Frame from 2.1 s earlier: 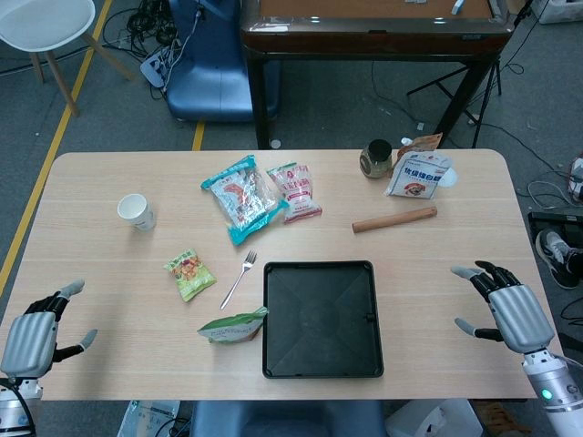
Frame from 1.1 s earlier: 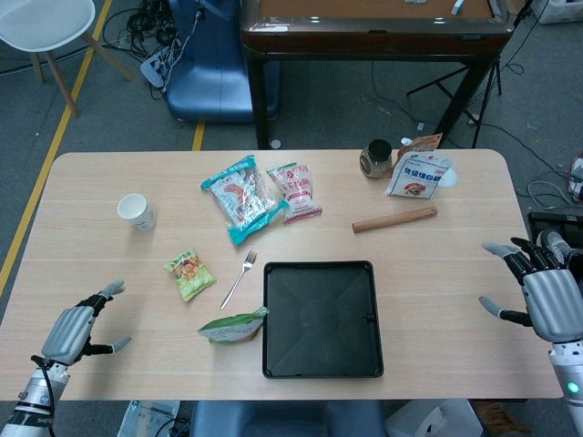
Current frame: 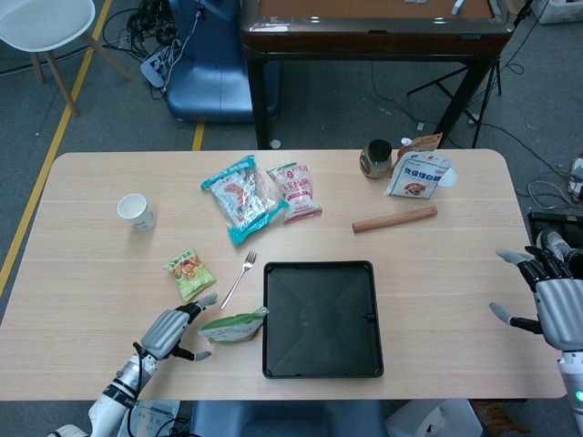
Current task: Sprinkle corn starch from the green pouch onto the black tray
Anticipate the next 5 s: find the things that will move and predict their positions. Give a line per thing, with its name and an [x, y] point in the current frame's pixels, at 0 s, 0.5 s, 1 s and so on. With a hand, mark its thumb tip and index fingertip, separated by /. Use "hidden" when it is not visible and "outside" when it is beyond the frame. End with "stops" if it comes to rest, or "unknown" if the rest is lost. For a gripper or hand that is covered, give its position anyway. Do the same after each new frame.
green corn starch pouch: [233, 328] [233, 328] [231, 323] [228, 315] [219, 303] [231, 309] [244, 315] [251, 311] [250, 310] [244, 306] [243, 306]
left robot hand: [210, 353]/[217, 295] [225, 351]/[230, 298] [224, 344]/[228, 304] [217, 334]/[217, 306] [204, 321]/[211, 294] [211, 319]/[223, 295] [228, 317]/[241, 305] [236, 307]/[252, 305] [232, 308]/[250, 303] [224, 306]/[242, 301] [223, 307]/[241, 302]
right robot hand: [490, 304]/[496, 251] [495, 305]/[501, 253] [497, 304]/[504, 252] [499, 303]/[507, 250] [497, 303]/[506, 250] [497, 304]/[506, 252] [501, 306]/[510, 253] [503, 306]/[514, 253] [505, 306]/[516, 254] [507, 306]/[519, 254] [509, 307]/[522, 254]

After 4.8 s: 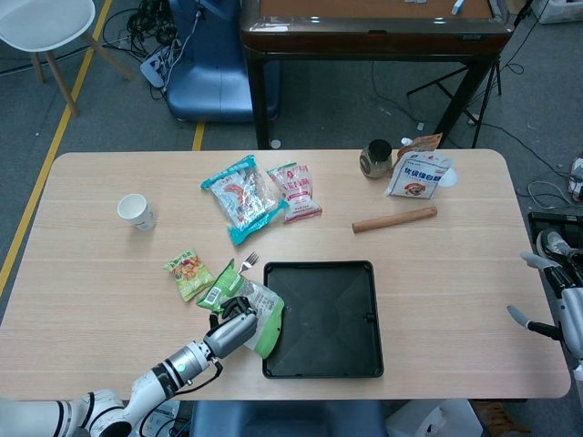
green corn starch pouch: [244, 307] [242, 306] [246, 300] [241, 288] [226, 281] [223, 282] [225, 288] [219, 295] [211, 304] [206, 311] [215, 313]
left robot hand: [223, 307]/[241, 302] [222, 307]/[240, 301] [229, 303]/[242, 295] [228, 297]/[235, 283] [218, 295]/[217, 273] [217, 299]/[214, 274] [218, 305]/[214, 281] [212, 314]/[206, 290] [204, 326]/[199, 300] [202, 336]/[200, 303] [212, 339]/[216, 298]

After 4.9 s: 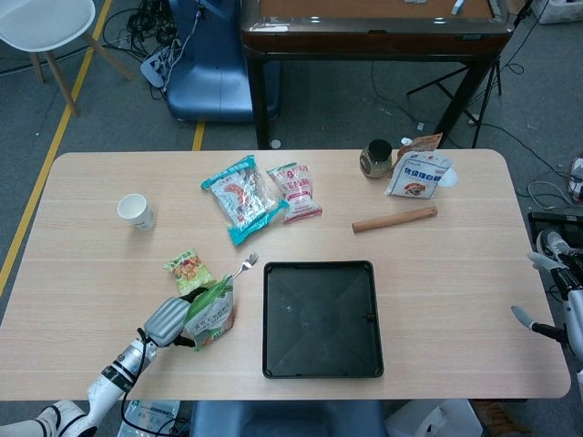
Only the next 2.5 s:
green corn starch pouch: [210, 313] [232, 311] [241, 310] stops
left robot hand: [207, 340]/[210, 299] [227, 338]/[232, 296] [230, 344]/[239, 294] [215, 350]/[230, 294] [175, 341]/[184, 285] [123, 325]/[118, 268]
right robot hand: [512, 307]/[527, 254] [514, 307]/[530, 254] [514, 307]/[530, 254] [512, 306]/[528, 254] [501, 308]/[513, 256] [485, 312]/[490, 260]

